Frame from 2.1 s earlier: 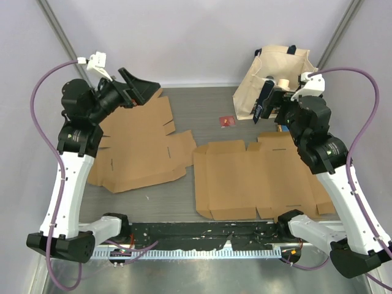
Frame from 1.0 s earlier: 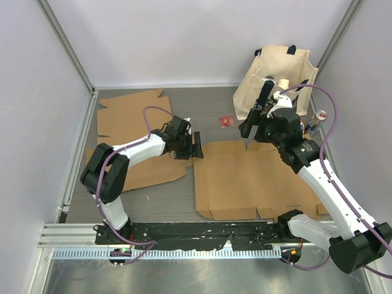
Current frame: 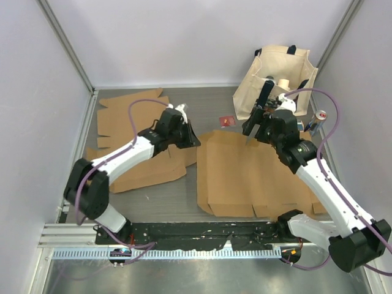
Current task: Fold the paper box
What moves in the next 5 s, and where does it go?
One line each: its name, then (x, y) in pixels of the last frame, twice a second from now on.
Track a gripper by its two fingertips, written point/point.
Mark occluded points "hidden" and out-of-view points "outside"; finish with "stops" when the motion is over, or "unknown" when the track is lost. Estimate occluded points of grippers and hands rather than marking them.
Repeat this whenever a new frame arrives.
brown cardboard box blank: (259, 175) (248, 169) (246, 170) (240, 173) (233, 176) (226, 175) (223, 177) (215, 177) (211, 176) (213, 172) (215, 168)
robot's left gripper: (200, 143)/(200, 143) (189, 141)/(189, 141) (185, 143)/(186, 143) (164, 149)/(181, 149) (195, 130)/(213, 139) (197, 128)/(207, 134) (194, 134)/(194, 134) (186, 136)/(186, 137) (179, 134)/(179, 135) (172, 138)/(173, 138) (176, 140)/(177, 140)
robot's right gripper: (245, 125)/(265, 131) (269, 107)/(283, 124) (266, 116)/(272, 129) (251, 122)/(252, 122) (224, 112)/(224, 113) (214, 112)/(215, 113) (200, 112)/(213, 117) (215, 106)/(232, 101) (237, 109)/(251, 98) (236, 112)/(244, 101) (232, 113)/(235, 103)

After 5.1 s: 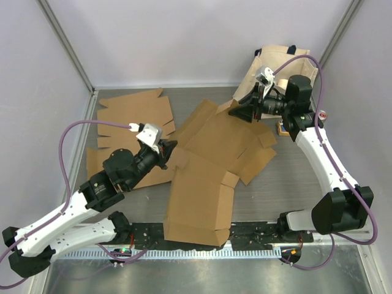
brown cardboard box blank: (216, 167) (206, 154) (212, 143) (214, 144) (207, 152) (206, 158) (206, 159) (207, 159) (208, 160) (209, 163) (206, 160)
robot's left gripper: (176, 140)/(177, 140) (153, 134)/(173, 139) (155, 136)/(177, 139) (172, 118)/(196, 122) (201, 91)/(221, 96) (208, 89)/(221, 96) (202, 86)/(220, 96) (201, 86)/(213, 92) (216, 91)/(216, 91) (211, 94)/(212, 94) (216, 93)/(224, 97)
robot's right gripper: (230, 112)/(231, 106) (228, 105)/(228, 104) (232, 103)/(232, 103) (238, 98)/(238, 98) (231, 106)/(231, 106) (227, 108)/(227, 108) (226, 108)/(227, 108) (226, 108)/(226, 108) (225, 109)/(225, 108) (228, 113)/(230, 112) (228, 112)/(228, 111)

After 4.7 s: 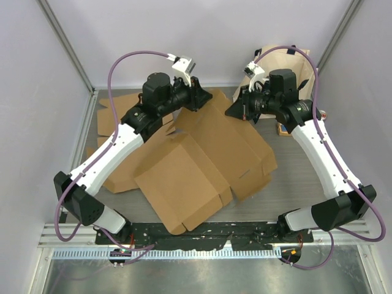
brown cardboard box blank: (206, 162) (206, 159) (206, 157) (208, 155) (208, 153) (208, 152) (209, 152) (212, 156) (216, 164) (223, 171) (224, 172)
robot's left gripper: (210, 94)/(213, 95) (221, 96)/(228, 99) (210, 110)/(219, 113) (172, 134)/(174, 133) (171, 134)/(172, 134) (170, 126)/(170, 126) (179, 126)/(179, 126) (187, 135)/(187, 135) (189, 135)/(194, 133) (205, 111)/(215, 112) (211, 118)/(218, 121)
robot's right gripper: (227, 112)/(227, 112) (228, 111)/(228, 111) (230, 109)/(230, 109) (231, 108)/(231, 108) (230, 106)/(230, 106) (229, 105)/(229, 105) (228, 104)/(228, 104) (225, 114)/(225, 114) (231, 121)/(231, 121) stops

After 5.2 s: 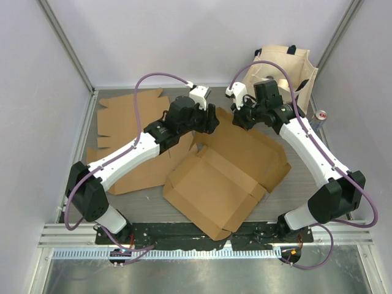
brown cardboard box blank: (225, 172) (225, 172) (225, 173) (224, 173) (226, 173) (232, 169) (233, 169) (234, 167) (240, 157) (248, 159) (258, 161)
robot's left gripper: (208, 118)/(219, 122) (208, 106)/(221, 110) (211, 113)/(218, 117) (214, 115)/(214, 115) (211, 117)/(212, 117) (209, 115)/(209, 115) (209, 114)/(210, 114) (210, 115)/(210, 115) (207, 119)/(216, 120) (182, 118)/(195, 118) (188, 127)/(196, 126)
robot's right gripper: (233, 123)/(234, 122) (232, 123)/(233, 123) (230, 124)/(230, 124) (229, 125)/(229, 124) (238, 116)/(254, 111) (244, 118)/(254, 127) (236, 109)/(238, 125) (239, 116)/(239, 122) (239, 124)/(239, 124) (245, 122)/(245, 123) (256, 119)/(256, 120)

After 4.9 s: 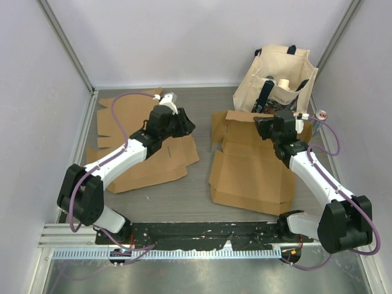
brown cardboard box blank: (257, 160) (260, 162) (261, 164) (258, 166) (257, 167) (258, 167) (262, 167) stops
robot's left gripper: (187, 126)/(194, 125) (216, 157)/(218, 158) (216, 169)/(216, 169) (211, 167)/(216, 167) (207, 147)/(219, 149) (217, 138)/(218, 138) (222, 147)/(222, 147) (225, 143)/(225, 143) (225, 136)/(225, 136) (228, 142)/(229, 142) (226, 153)/(230, 154)
robot's right gripper: (255, 119)/(255, 120) (259, 121)/(259, 121) (260, 125)/(260, 126) (261, 129)/(261, 130) (261, 129)/(261, 130) (261, 129)/(261, 130) (262, 131)/(262, 131) (262, 129)/(262, 130) (265, 128)/(264, 128) (263, 130)/(263, 130) (262, 135)/(262, 136)

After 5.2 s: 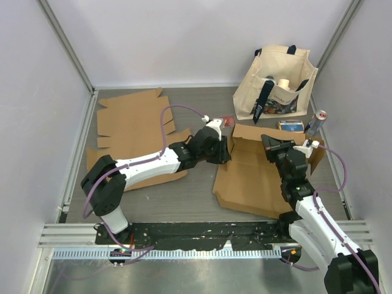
brown cardboard box blank: (265, 169) (261, 171) (260, 171) (258, 171) (255, 172) (251, 172) (249, 171) (246, 171) (243, 171) (240, 170) (236, 169)
robot's left gripper: (222, 155)/(229, 156) (202, 142)/(209, 144) (208, 142)/(222, 148) (223, 139)/(228, 142) (224, 138)/(225, 138) (220, 139)/(225, 140) (222, 135)/(223, 136) (204, 147)/(217, 151) (202, 144)/(216, 148) (209, 141)/(217, 143) (202, 140)/(203, 140)
robot's right gripper: (262, 137)/(262, 137) (258, 139)/(258, 139) (256, 138)/(256, 138) (255, 137)/(255, 137) (254, 136)/(254, 136) (251, 136)/(251, 137) (251, 135)/(251, 135) (244, 136)/(244, 138) (242, 135)/(242, 143) (248, 138)/(259, 149) (259, 135)/(277, 141)

